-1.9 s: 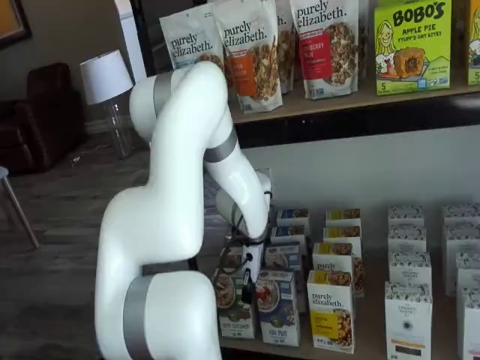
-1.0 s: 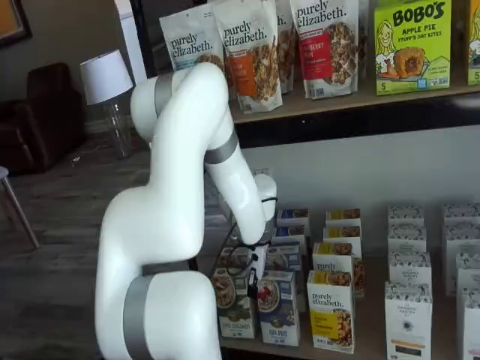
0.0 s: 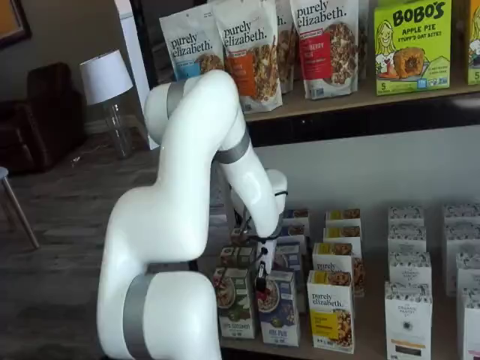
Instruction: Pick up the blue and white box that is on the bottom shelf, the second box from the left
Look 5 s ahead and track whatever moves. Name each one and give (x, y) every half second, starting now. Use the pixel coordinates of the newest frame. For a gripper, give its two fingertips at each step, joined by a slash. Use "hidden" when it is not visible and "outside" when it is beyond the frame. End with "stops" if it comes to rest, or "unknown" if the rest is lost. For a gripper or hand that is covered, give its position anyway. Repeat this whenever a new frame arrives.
gripper: (261, 289)/(266, 264) (263, 288)/(268, 263) (265, 287)/(271, 264) (268, 286)/(273, 263) (270, 285)/(275, 263) (270, 287)/(275, 266) (269, 290)/(274, 269) (269, 292)/(274, 271) (269, 292)/(273, 275) stops

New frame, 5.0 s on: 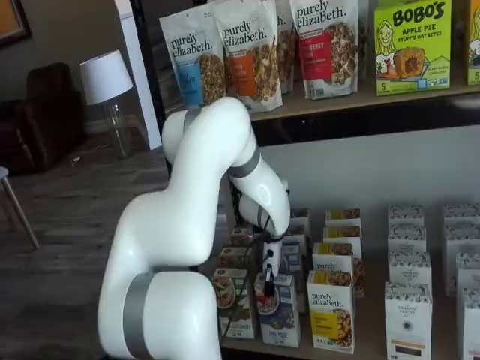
blue and white Flax Plus box: (277, 310) (277, 310) (277, 310) (276, 310) (273, 312) (268, 317) (263, 322) (259, 324) (254, 319) (247, 308) (245, 299)
gripper: (270, 291)/(273, 275) (270, 291)/(273, 278) (271, 289)/(273, 279) (269, 288)/(271, 278) (267, 290)/(269, 279) (261, 296)/(264, 285) (255, 301)/(258, 290) (250, 303)/(254, 291) (246, 299)/(250, 286) (239, 286)/(243, 273) (234, 275)/(238, 262)

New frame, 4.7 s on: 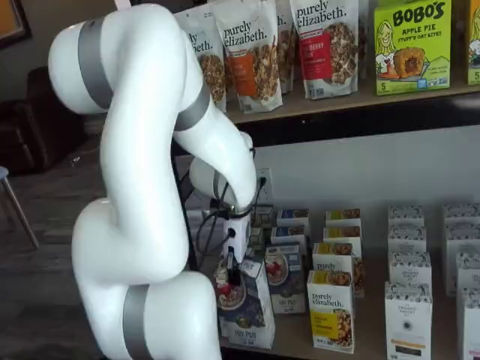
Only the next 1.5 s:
blue and white Flax Plus box: (245, 303) (245, 297) (245, 292) (237, 283)
gripper: (236, 280)/(240, 267) (233, 272)/(238, 259) (230, 265)/(235, 252) (223, 254)/(228, 241)

